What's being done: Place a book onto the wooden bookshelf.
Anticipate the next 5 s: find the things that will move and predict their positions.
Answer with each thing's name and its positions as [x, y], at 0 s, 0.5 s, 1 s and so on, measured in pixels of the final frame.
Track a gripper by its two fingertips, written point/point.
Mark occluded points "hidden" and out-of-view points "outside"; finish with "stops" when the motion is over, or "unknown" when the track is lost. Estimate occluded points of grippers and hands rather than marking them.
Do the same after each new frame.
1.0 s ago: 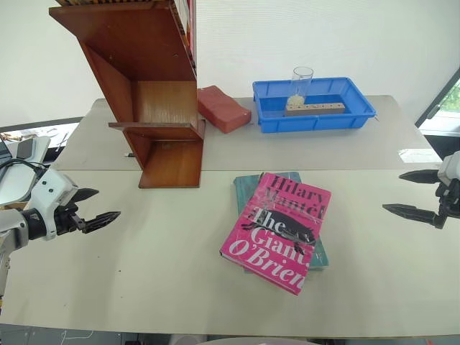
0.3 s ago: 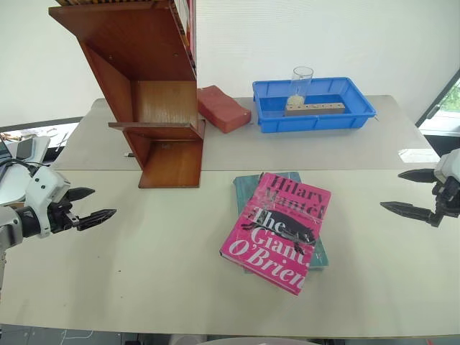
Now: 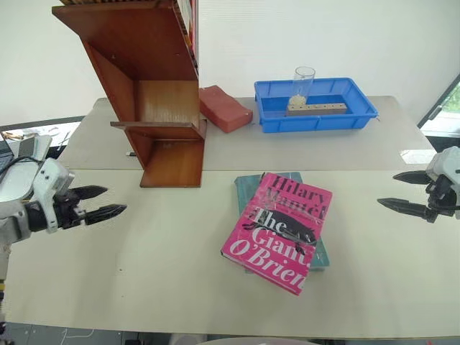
pink book: [278, 227] [278, 227] [273, 226] [259, 229] [241, 182] [216, 154] [191, 127] [172, 111] [165, 111] [159, 111] [155, 111]
left gripper: [108, 189]/[127, 206] [198, 208]/[206, 213] [248, 227]/[253, 225] [246, 225]/[250, 221] [226, 193]/[230, 188] [211, 163]/[213, 157] [196, 134]/[197, 127] [179, 118]/[180, 114] [154, 124]/[161, 135] [129, 129]/[141, 157] [120, 152]/[134, 187]
right gripper: [392, 178]/[377, 200] [357, 215]/[354, 215] [318, 218]/[316, 216] [298, 218]/[295, 216] [343, 200]/[341, 199] [337, 171]/[335, 170] [331, 143]/[330, 142] [326, 129]/[325, 128] [335, 135]/[333, 134] [344, 141]/[342, 139] [355, 153]/[354, 152]

